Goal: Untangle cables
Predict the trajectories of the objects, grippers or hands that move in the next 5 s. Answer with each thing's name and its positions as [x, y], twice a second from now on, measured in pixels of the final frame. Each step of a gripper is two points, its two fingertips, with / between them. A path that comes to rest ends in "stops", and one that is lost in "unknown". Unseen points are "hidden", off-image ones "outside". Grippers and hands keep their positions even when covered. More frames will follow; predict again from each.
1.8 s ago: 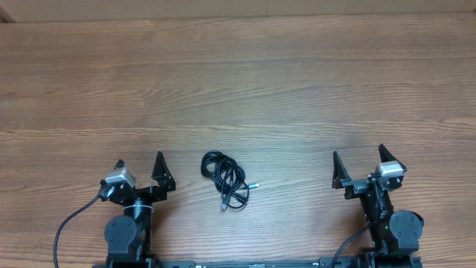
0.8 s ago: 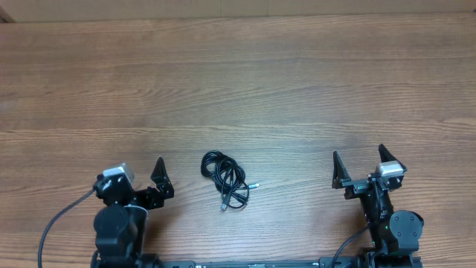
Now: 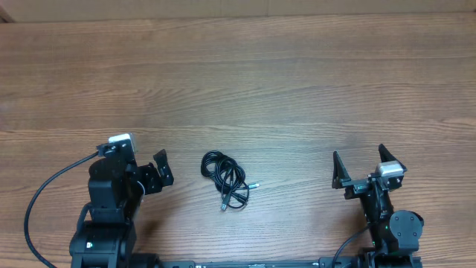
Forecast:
robot's left gripper: [125, 160]/[164, 152] [130, 164]/[169, 159] [130, 161]/[170, 157] [133, 161]/[172, 158] [142, 161]/[181, 160] [163, 155]/[200, 157] [175, 168]/[209, 162] [176, 173]/[208, 158] [179, 172]/[211, 158] [177, 178]/[208, 164] [179, 185]/[209, 173]

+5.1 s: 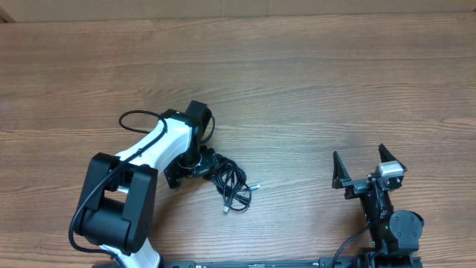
black tangled cable bundle: [229, 180] [230, 184] [238, 167] [236, 150] [240, 159] [244, 164] [248, 167] [245, 164] [245, 161] [260, 167] [274, 172]
robot's left gripper: [181, 187]/[211, 174] [207, 177]/[208, 176] [219, 157]/[219, 157] [217, 131]/[217, 131] [228, 139]/[228, 139] [236, 144]/[236, 144] [236, 146]/[236, 146] [231, 143]/[231, 143] [223, 145]/[223, 145] [234, 144]/[234, 144] [260, 155]/[260, 155]
robot's right gripper: [337, 152]/[377, 146] [337, 152]/[377, 146] [337, 152]/[378, 146] [337, 152]/[378, 146] [337, 152]/[377, 146] [329, 156]/[367, 146] [319, 171]/[349, 157] [318, 179]/[344, 170] [313, 170]/[337, 172] [302, 180]/[313, 172] [291, 202]/[299, 182]

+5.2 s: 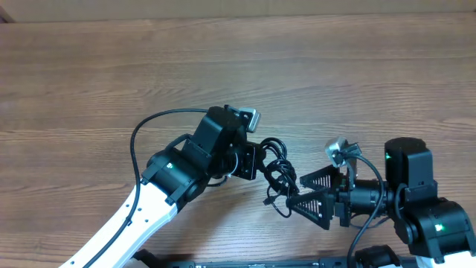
black tangled cable bundle: [279, 173] [283, 173] [289, 174] [291, 175] [293, 175] [285, 174] [276, 173] [271, 169] [258, 162] [254, 155] [269, 155]
robot's left gripper: [264, 154]/[264, 155] [271, 152]/[271, 152] [280, 155]/[280, 155] [284, 156]/[284, 157] [288, 159]/[288, 159] [279, 161]/[279, 161] [265, 160]/[265, 160] [263, 157]/[263, 157] [236, 146]/[237, 146] [236, 136]/[237, 136] [255, 139]/[255, 139]
robot's right gripper: [289, 203]/[300, 182] [284, 209]/[297, 188] [283, 210]/[296, 189] [284, 208]/[295, 189] [291, 198]/[291, 198] [289, 199]/[289, 199] [279, 184]/[279, 184] [277, 180]/[277, 180] [275, 188]/[285, 161] [275, 203]/[285, 169] [277, 215]/[281, 176]

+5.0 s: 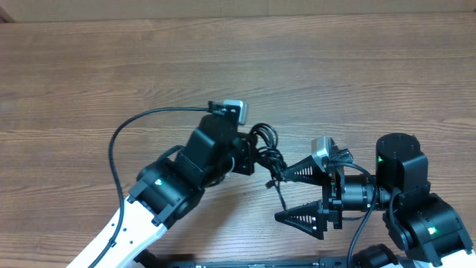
black tangled cable bundle: [269, 155] [288, 159] [294, 160] [298, 158] [301, 154] [301, 145] [301, 137] [296, 133] [296, 137] [280, 133] [261, 137]
robot's left gripper: [255, 139]/[255, 139] [270, 146]/[270, 146] [274, 152]/[274, 152] [273, 159]/[273, 159] [287, 155]/[287, 155] [285, 150]/[285, 150] [281, 134]/[281, 134] [272, 128]/[272, 128] [273, 134]/[273, 134] [250, 129]/[251, 129] [238, 133]/[238, 133]
robot's right gripper: [277, 215]/[281, 176] [277, 207]/[288, 172] [278, 204]/[291, 164] [283, 194]/[302, 155] [286, 194]/[306, 157] [287, 197]/[302, 165] [290, 201]/[301, 176] [308, 172]/[345, 171] [325, 157]/[363, 166] [327, 157]/[366, 169] [300, 158]/[335, 165]

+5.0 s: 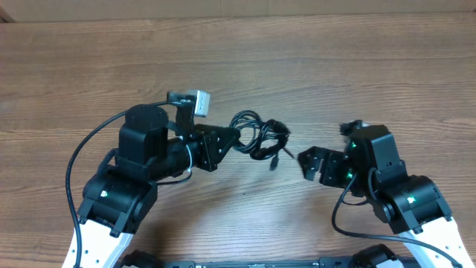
black tangled cable bundle: [261, 137] [263, 141] [268, 145] [282, 147] [281, 147] [279, 152] [273, 159] [264, 154] [260, 152] [266, 155] [271, 159]
robot's left gripper: [238, 133]/[238, 133] [232, 139]/[232, 139] [251, 142]/[251, 142] [265, 141]/[266, 141] [265, 136]/[265, 136] [264, 141]/[264, 141] [254, 154]/[254, 154] [246, 147]/[246, 148] [233, 142]/[233, 142] [243, 139]/[243, 139] [255, 146]/[255, 146]
robot's right gripper: [300, 158]/[335, 165] [268, 178]/[286, 166] [265, 183]/[275, 161] [265, 182]/[275, 157] [269, 194]/[270, 165] [272, 199]/[265, 161] [276, 198]/[264, 154] [277, 196]/[266, 162] [278, 165]/[289, 154] [280, 163]/[300, 147] [282, 162]/[285, 159]

